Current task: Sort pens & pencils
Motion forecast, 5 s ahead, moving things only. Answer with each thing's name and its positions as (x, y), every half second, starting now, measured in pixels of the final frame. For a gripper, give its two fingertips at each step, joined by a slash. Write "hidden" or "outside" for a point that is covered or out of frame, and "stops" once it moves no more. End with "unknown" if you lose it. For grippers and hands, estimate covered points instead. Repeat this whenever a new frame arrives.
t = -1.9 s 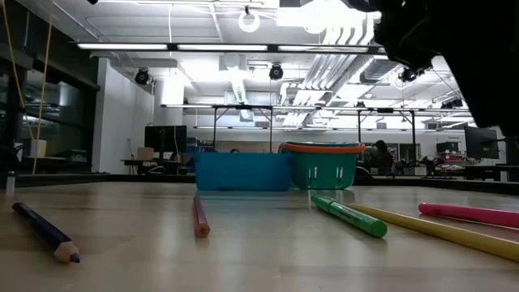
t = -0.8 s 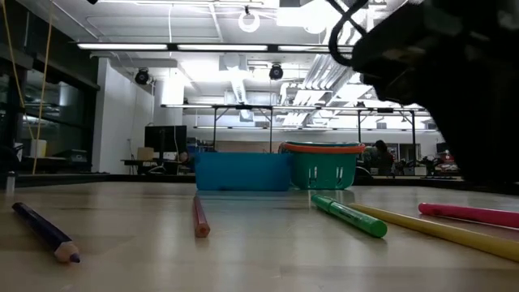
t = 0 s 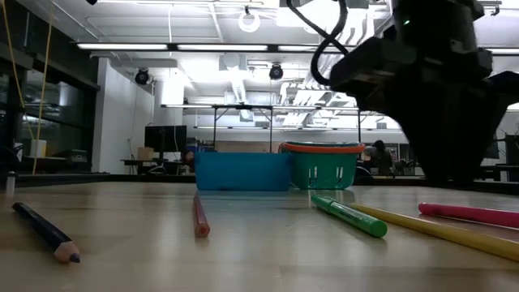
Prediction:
bright pink marker: (475, 215) (475, 215) (475, 215) (475, 215) (475, 215) (477, 215) (474, 214) (464, 212) (426, 183) (323, 121) (263, 85)
robot's left gripper: (91, 3)/outside (91, 3)/(85, 0) (90, 4)/(84, 1) (90, 4)/(84, 1) (90, 4)/(84, 1) (90, 4)/(84, 1) (90, 4)/(84, 1) (90, 4)/(84, 1) (92, 5)/(86, 2) (95, 4)/(89, 1) outside
robot's right gripper: (447, 189)/(467, 189) (455, 206)/(476, 206) (440, 210)/(460, 210) (434, 213)/(454, 213) (436, 216)/(456, 215) (441, 216)/(450, 216) (440, 216)/(446, 216) (407, 213)/(412, 213) (347, 176)/(351, 177) (275, 110)/(278, 112) (241, 67)/(244, 69)

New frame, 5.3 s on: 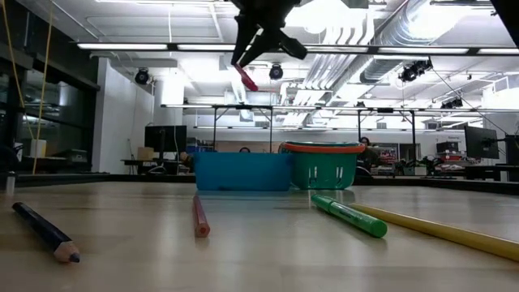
bright pink marker: (247, 79) (247, 96) (248, 113) (248, 130) hidden hidden hidden hidden hidden hidden hidden
robot's left gripper: outside (159, 2)/outside (161, 40)/(158, 38) (161, 40)/(158, 38) (161, 41)/(157, 38) (150, 38)/(146, 35) (132, 19)/(128, 15) (118, 10)/(114, 6) (115, 17)/(111, 13) (115, 17)/(111, 14) (113, 19)/(108, 16)
robot's right gripper: (235, 66)/(237, 68) (246, 80)/(248, 82) (248, 107)/(251, 109) (245, 116)/(247, 118) (239, 115)/(244, 119) (245, 53)/(250, 58) (279, 40)/(284, 49) (369, 11)/(377, 24) (503, 46)/outside (454, 93)/(474, 101) (421, 107)/(438, 114)

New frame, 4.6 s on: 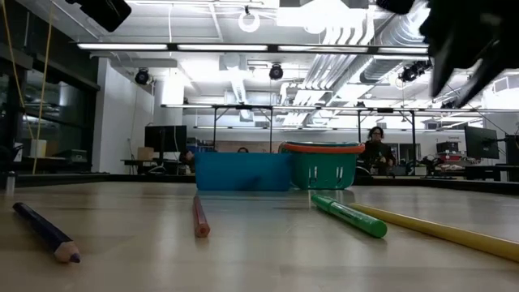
robot's left gripper: (115, 17)/(111, 14) (113, 19)/(108, 15) (113, 18)/(108, 15) outside outside outside outside stops
robot's right gripper: (438, 99)/(456, 107) (407, 101)/(423, 109) (354, 60)/(363, 73) outside outside outside outside outside outside outside outside

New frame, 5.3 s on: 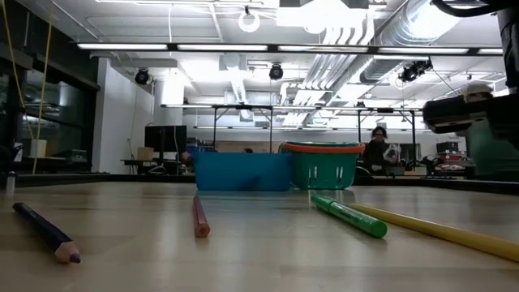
pale pink pen: hidden hidden hidden hidden hidden (404, 151) (331, 126) (259, 101) (251, 114) hidden hidden
robot's right gripper: outside outside outside outside outside (385, 143)/(384, 143) (258, 69)/(258, 70) (239, 83)/(239, 84) (246, 115)/(246, 115) (248, 114)/(250, 116) (235, 93)/(237, 97)

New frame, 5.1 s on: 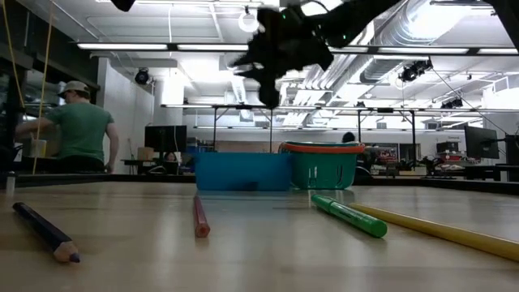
robot's left gripper: outside outside outside outside outside (136, 4)/outside (136, 4)/outside (136, 4)/outside (135, 5)/(132, 0) (127, 6)/(123, 2) (123, 7)/(119, 2)
robot's right gripper: (229, 67)/(229, 73) (221, 7)/(220, 17) (271, 64)/(272, 74) (255, 67)/(262, 77) (276, 119)/(286, 126) (317, 162)/(327, 166) (320, 168)/(331, 172) (299, 162)/(317, 169) (284, 133)/(301, 137) (308, 160)/(324, 159) (311, 165)/(329, 165)

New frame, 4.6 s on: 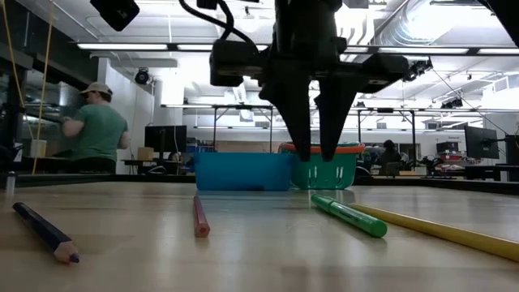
robot's left gripper: (127, 6)/(123, 1) (124, 7)/(119, 3) (121, 9)/(116, 4) stops
robot's right gripper: (310, 163)/(327, 163) (317, 165)/(335, 165) (321, 165)/(340, 164) (317, 158)/(336, 157) (313, 94)/(329, 96) (303, 104)/(320, 107) (315, 131)/(335, 135) (323, 160)/(345, 163) (321, 166)/(342, 169) (300, 160)/(323, 164) (325, 195)/(348, 196)

